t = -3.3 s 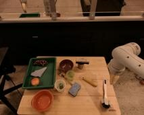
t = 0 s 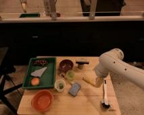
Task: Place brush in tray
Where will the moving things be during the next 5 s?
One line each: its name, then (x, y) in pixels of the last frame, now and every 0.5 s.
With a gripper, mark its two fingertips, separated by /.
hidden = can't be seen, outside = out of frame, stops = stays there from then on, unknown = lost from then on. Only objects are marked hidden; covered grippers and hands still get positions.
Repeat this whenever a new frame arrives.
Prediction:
robot's right gripper: (96, 87)/(93, 71) (90, 86)/(86, 70) (84, 84)/(81, 69) (88, 82)/(81, 68) (104, 80)/(93, 68) (107, 81)/(94, 71) (109, 84)/(95, 73) (110, 87)/(97, 75) (111, 91)/(98, 78) (112, 94)/(99, 82) (112, 97)/(99, 84)

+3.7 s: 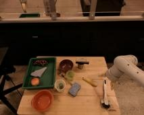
robot's right gripper: (111, 89)/(98, 77) (111, 92)/(99, 80) (112, 96)/(99, 83) (111, 98)/(99, 86) (110, 100)/(98, 87) (110, 101)/(97, 89) (109, 102)/(96, 90) (109, 103)/(96, 91) stops

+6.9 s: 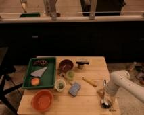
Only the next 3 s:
robot's right gripper: (110, 103)/(97, 92) (110, 103)/(97, 92) (111, 104)/(97, 92) (111, 103)/(97, 92) (110, 102)/(98, 92) (106, 99)/(101, 96) (103, 98)/(102, 97)

